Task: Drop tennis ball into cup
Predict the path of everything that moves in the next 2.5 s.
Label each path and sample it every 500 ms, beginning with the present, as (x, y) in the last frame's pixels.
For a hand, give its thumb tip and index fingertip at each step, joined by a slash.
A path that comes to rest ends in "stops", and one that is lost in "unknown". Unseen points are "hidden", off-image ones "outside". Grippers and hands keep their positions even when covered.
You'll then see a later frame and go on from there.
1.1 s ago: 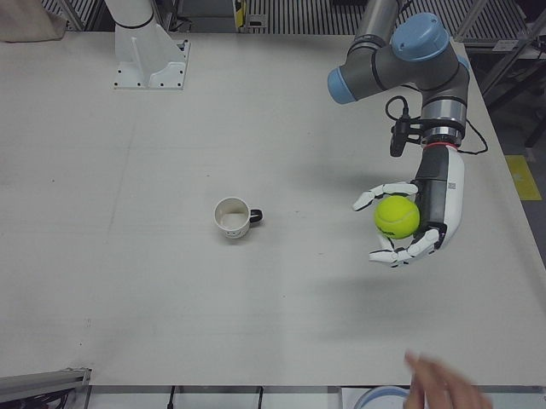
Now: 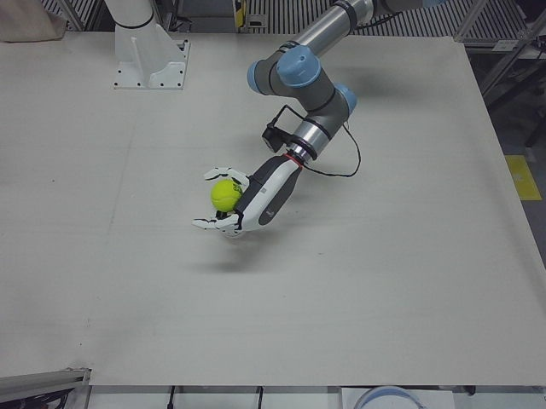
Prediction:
yellow tennis ball: (226, 195) (224, 195) (225, 195) (230, 209) (233, 220) (234, 221)
robot hand: (205, 178)/(193, 222) (205, 183)/(191, 226) (203, 173)/(198, 246) (202, 174)/(201, 253) (222, 191)/(239, 284) (264, 217)/(315, 342)

